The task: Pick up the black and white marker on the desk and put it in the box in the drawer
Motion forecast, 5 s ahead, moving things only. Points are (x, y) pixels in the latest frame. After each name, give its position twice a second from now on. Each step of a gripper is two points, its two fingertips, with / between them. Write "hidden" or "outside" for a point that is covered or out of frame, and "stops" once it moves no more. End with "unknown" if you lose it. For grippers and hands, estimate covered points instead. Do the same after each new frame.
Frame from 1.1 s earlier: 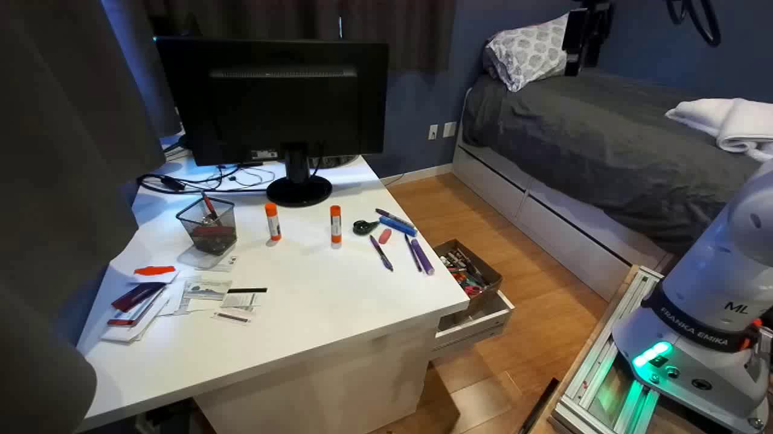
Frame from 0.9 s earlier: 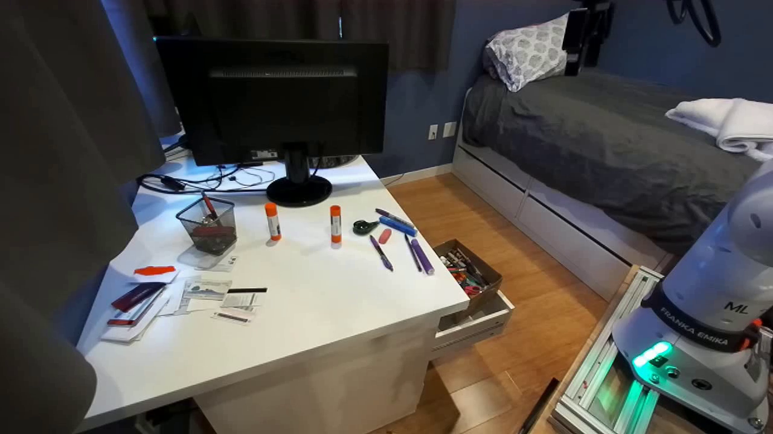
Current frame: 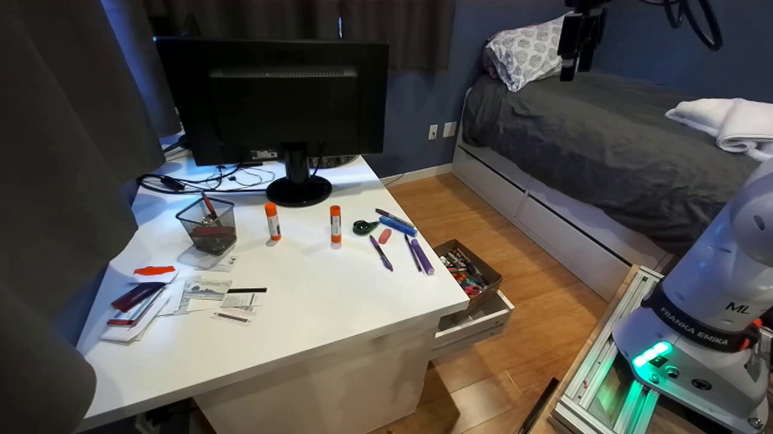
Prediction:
gripper: (583, 71)/(566, 80) (537, 124)/(526, 137) (499, 154)/(487, 168) (474, 173)/(460, 188) (470, 175)/(456, 190) (449, 192)/(434, 206) (429, 203)/(419, 211) (417, 208)/(409, 214) (411, 211)/(403, 216) (408, 213)/(400, 218) (407, 216)/(400, 221)

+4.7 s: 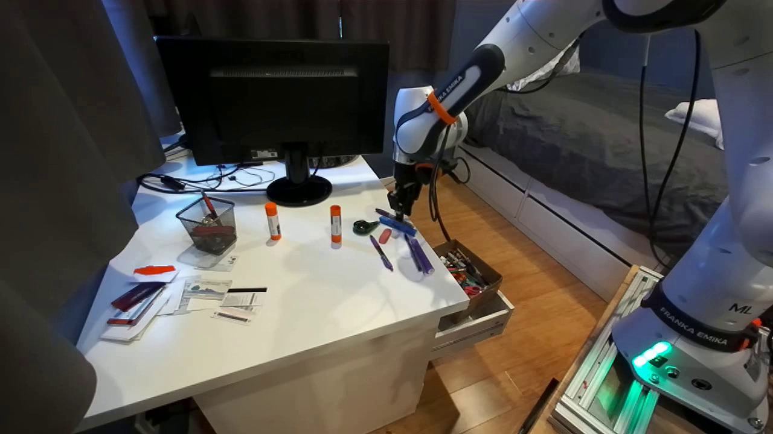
black and white marker: (395, 218) (395, 218) (413, 217) (436, 215) (459, 212) (467, 228) (473, 246) (457, 262) (451, 269) stops
gripper: (408, 214)/(400, 219) (406, 218)/(399, 222) (404, 219)/(401, 221) (427, 198)/(424, 200) (468, 209)/(465, 211) (486, 245)/(483, 247) (483, 250)/(481, 252) (467, 263)/(464, 265) (454, 270)/(452, 272) (445, 272)/(443, 274) (450, 252)/(442, 259)

